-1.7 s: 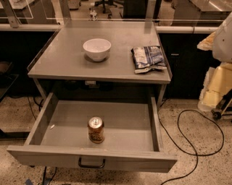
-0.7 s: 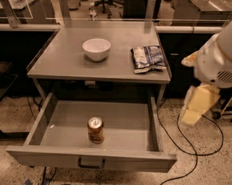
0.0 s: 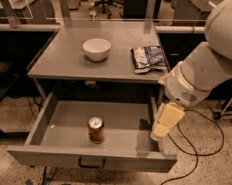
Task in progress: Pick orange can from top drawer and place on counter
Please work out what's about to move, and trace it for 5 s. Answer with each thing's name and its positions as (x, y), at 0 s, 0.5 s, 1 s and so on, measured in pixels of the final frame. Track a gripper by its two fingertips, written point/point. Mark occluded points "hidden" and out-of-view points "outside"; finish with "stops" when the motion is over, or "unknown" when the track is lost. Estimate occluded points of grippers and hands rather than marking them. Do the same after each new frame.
robot gripper with yellow fingers: (156, 137)/(159, 82) (143, 139)/(150, 84) (130, 140)/(140, 86) (128, 140)/(139, 86) (119, 141)/(133, 89) (112, 133)/(129, 86) (109, 133)/(127, 88) (105, 138)/(123, 94) (103, 140)/(121, 96) (98, 135)/(117, 94) (96, 137)/(115, 98)

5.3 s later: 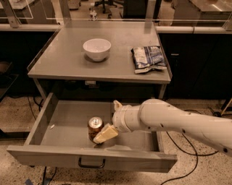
orange soda can: (96, 130) (96, 129) (96, 129) (96, 128) (95, 126) (94, 123) (90, 116) (85, 109) (75, 96) (74, 89) (71, 77)
robot gripper with yellow fingers: (95, 141)/(115, 102) (94, 138)/(110, 107) (92, 135)/(104, 111) (91, 132)/(100, 114) (90, 129)/(99, 113) (88, 126)/(98, 110) (84, 120)/(94, 104) (78, 113)/(89, 97) (68, 100)/(78, 83) (67, 92)/(77, 75) (64, 80)/(74, 63)

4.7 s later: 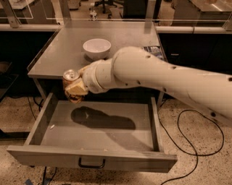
orange soda can: (73, 86) (70, 72) (65, 61) (60, 51) (55, 46) (52, 45) (53, 46) (55, 49) (57, 52) stops
robot gripper with yellow fingers: (66, 90)/(77, 73) (63, 75)/(73, 59) (58, 64)/(68, 48) (53, 54)/(63, 38) (48, 48)/(59, 34) (45, 46)/(55, 33) (46, 48)/(56, 34) (49, 50)/(59, 37) (51, 52)/(61, 39) (52, 54)/(62, 41) (53, 54)/(62, 41)

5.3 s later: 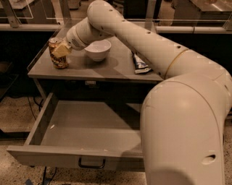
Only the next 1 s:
robot gripper with yellow fingers: (53, 54)/(62, 41) (52, 56)/(64, 39) (52, 64)/(70, 32)

